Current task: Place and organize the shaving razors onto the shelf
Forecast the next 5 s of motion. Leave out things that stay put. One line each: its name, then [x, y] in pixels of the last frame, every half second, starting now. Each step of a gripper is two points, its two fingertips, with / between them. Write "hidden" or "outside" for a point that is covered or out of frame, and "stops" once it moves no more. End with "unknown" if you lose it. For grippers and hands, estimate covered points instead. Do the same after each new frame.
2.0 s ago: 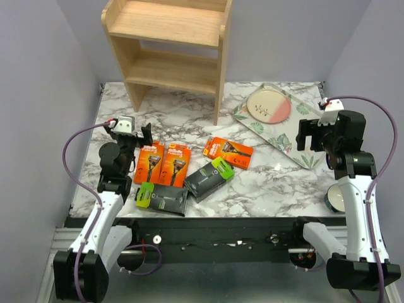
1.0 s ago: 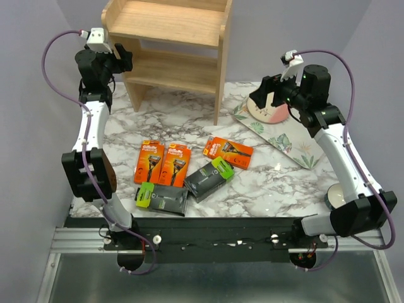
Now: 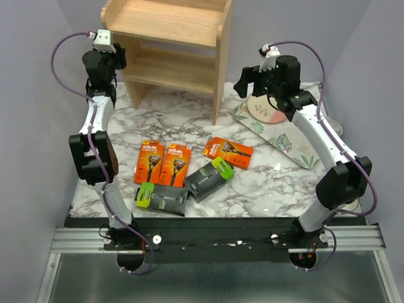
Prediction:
wooden shelf: [169, 55] [168, 57] [163, 66] stops
black and green razor box: [210, 179] [210, 179] [210, 179] [210, 179] [210, 179] [210, 179] [210, 179] [209, 179] [209, 180] [211, 174] [223, 151]
robot's left gripper: [113, 48]/[123, 49] [118, 54]/[121, 54] [114, 83]/[120, 83] [135, 125]/[153, 129] [183, 164]/[188, 167] [189, 181]/[191, 182] [195, 185]/[196, 186] [196, 186]/[198, 187] [196, 183]/[198, 185] [192, 151]/[206, 157] [210, 155]/[223, 149]
robot's right gripper: [235, 86]/[253, 81] [227, 88]/[245, 83] [225, 84]/[243, 80] [226, 89]/[244, 81] [232, 156]/[240, 151] [229, 166]/[234, 165] [231, 162]/[235, 163] [230, 164]/[233, 164] [227, 167]/[229, 167] [231, 158]/[231, 158] [242, 139]/[242, 139]

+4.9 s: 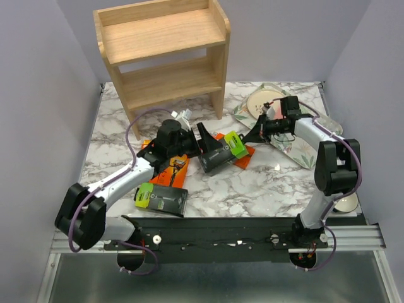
black and green razor box: [223, 152] [223, 145] [225, 148] [225, 150] [220, 145] [206, 121] [205, 105] [204, 90] [204, 90] [208, 94] [208, 94]
orange Gillette razor pack: [232, 150] [234, 150] [237, 153] [237, 154] [242, 158] stops
robot's left gripper: [208, 150]/[221, 145] [222, 163]/[231, 150] [211, 155]/[219, 141] [219, 166]/[228, 152] [216, 153]/[220, 148] [201, 128]/[205, 126] [204, 89]/[208, 88] [199, 98]/[203, 95] [197, 98]/[201, 91] [195, 96]/[201, 87] [194, 95]/[200, 86]
robot's right gripper: [243, 140]/[243, 140] [240, 133]/[240, 133] [242, 155]/[242, 155] [239, 157]/[239, 157] [236, 166]/[236, 166] [236, 134]/[240, 133] [234, 128]/[238, 127] [219, 111]/[222, 111] [216, 117]/[218, 116] [209, 113]/[211, 113] [207, 103]/[210, 102]

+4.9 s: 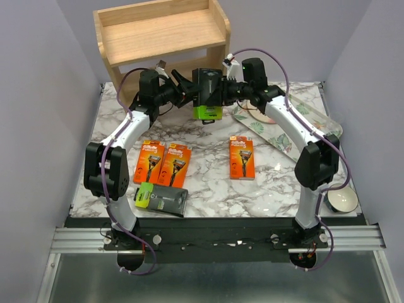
black and green razor box: [208, 94] [207, 93] [204, 92] [193, 81] [190, 80] [190, 80] [190, 80] [193, 76] [199, 73] [202, 70] [203, 69]
robot's left gripper: [194, 95]/[200, 87] [194, 95]/[198, 85] [190, 94]/[192, 82] [186, 93]/[188, 75] [182, 109]/[186, 91] [182, 110]/[182, 110] [174, 93]/[174, 93] [180, 79]/[180, 79] [188, 74]/[188, 74] [185, 85]/[192, 83] [161, 113]/[181, 113]
robot's right gripper: [206, 103]/[209, 102] [217, 116]/[219, 115] [208, 126]/[211, 125] [204, 105]/[207, 104] [203, 101]/[206, 100] [203, 101]/[206, 101] [203, 101]/[206, 100] [203, 99]/[205, 98] [206, 95]/[209, 95] [207, 90]/[210, 90] [211, 102]/[225, 98]

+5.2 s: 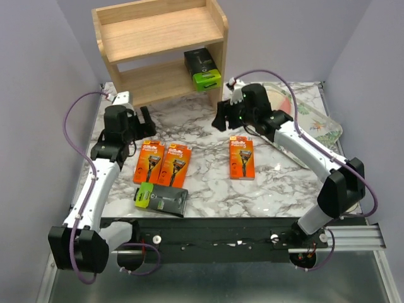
black and green razor box: [161, 199] [161, 199] [161, 199] [169, 201] [180, 193] [178, 189] [178, 189] [178, 190] [177, 192] [189, 178] [199, 169]
robot's left gripper: [135, 129]/[155, 125] [122, 186]/[134, 177] [128, 193]/[136, 188] [145, 196]/[147, 195] [159, 175]/[159, 175] [160, 135]/[160, 135] [152, 162]/[158, 152] [158, 178]/[164, 169] [159, 180]/[165, 172] [149, 151]/[164, 147] [165, 137]/[176, 155]
robot's right gripper: [212, 125]/[225, 120] [204, 171]/[212, 165] [204, 168]/[212, 163] [201, 163]/[210, 157] [207, 159]/[216, 153] [214, 156]/[223, 149] [208, 185]/[219, 180] [200, 195]/[210, 197] [193, 202]/[198, 203] [205, 177]/[205, 170] [222, 171]/[220, 162]

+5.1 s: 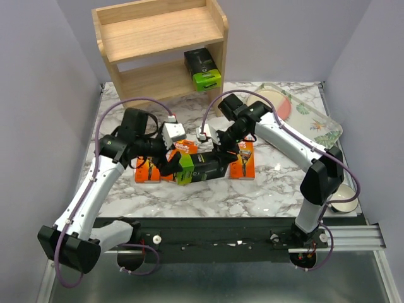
black and green razor box: [202, 167] [202, 162] [192, 153] [165, 133] [145, 119] [136, 113] [137, 111] [139, 110] [136, 113] [137, 112] [137, 108]
robot's left gripper: [177, 150]/[183, 169] [189, 154]/[194, 171] [186, 154]/[192, 164] [154, 139]/[161, 137] [134, 129]/[135, 120] [129, 123]/[128, 113] [130, 122]/[129, 111] [133, 120]/[132, 110] [132, 126]/[129, 111] [135, 125]/[133, 108] [140, 120]/[139, 105]
robot's right gripper: [221, 164]/[218, 154] [220, 156]/[218, 145] [219, 153]/[217, 140] [218, 110]/[228, 89] [203, 118]/[212, 102] [175, 119]/[183, 110] [160, 107]/[165, 104] [156, 112]/[159, 111] [153, 114]/[157, 112] [154, 109]/[158, 107] [152, 96]/[156, 94]

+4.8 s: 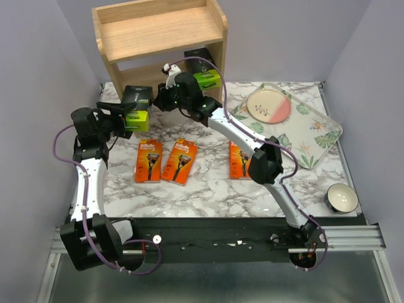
black and green razor box: [136, 109] [138, 107] [142, 101] [142, 97] [140, 96] [139, 98] [139, 98] [137, 94] [136, 87] [135, 83] [135, 81]
robot's left gripper: [137, 120]/[135, 103] [141, 122]/[140, 105] [145, 116]/[143, 97] [147, 114]/[146, 95] [146, 113]/[145, 94] [146, 120]/[145, 101] [144, 117]/[142, 98] [143, 116]/[142, 98] [140, 114]/[140, 95] [124, 125]/[132, 108] [110, 137]/[120, 120]
robot's right gripper: [153, 103]/[157, 101] [151, 94]/[156, 91] [161, 87]/[167, 85] [156, 94]/[162, 92] [153, 89]/[160, 85] [173, 89]/[174, 88] [156, 125]/[156, 125] [151, 114]/[151, 114] [150, 105]/[150, 105] [147, 99]/[147, 99] [148, 101]/[148, 101]

